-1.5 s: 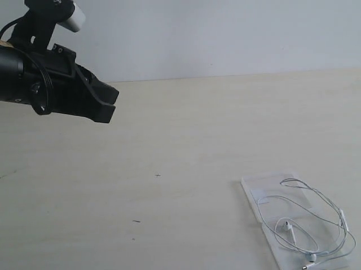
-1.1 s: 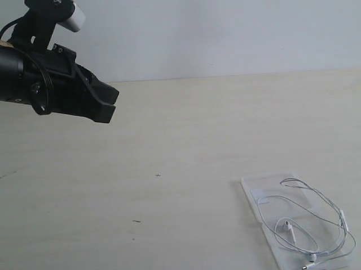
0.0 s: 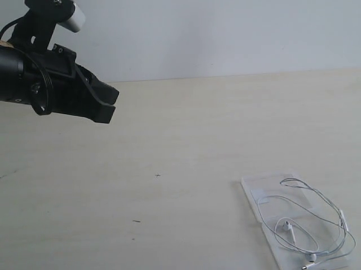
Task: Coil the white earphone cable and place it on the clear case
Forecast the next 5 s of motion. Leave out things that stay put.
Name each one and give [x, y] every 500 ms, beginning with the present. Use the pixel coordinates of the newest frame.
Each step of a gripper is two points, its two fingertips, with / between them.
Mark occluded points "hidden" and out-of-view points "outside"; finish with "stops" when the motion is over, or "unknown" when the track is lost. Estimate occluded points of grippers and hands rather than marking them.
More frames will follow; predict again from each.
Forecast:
robot's left gripper: [115, 96]/[116, 96] [114, 94]/[115, 94] outside outside outside outside outside outside stops

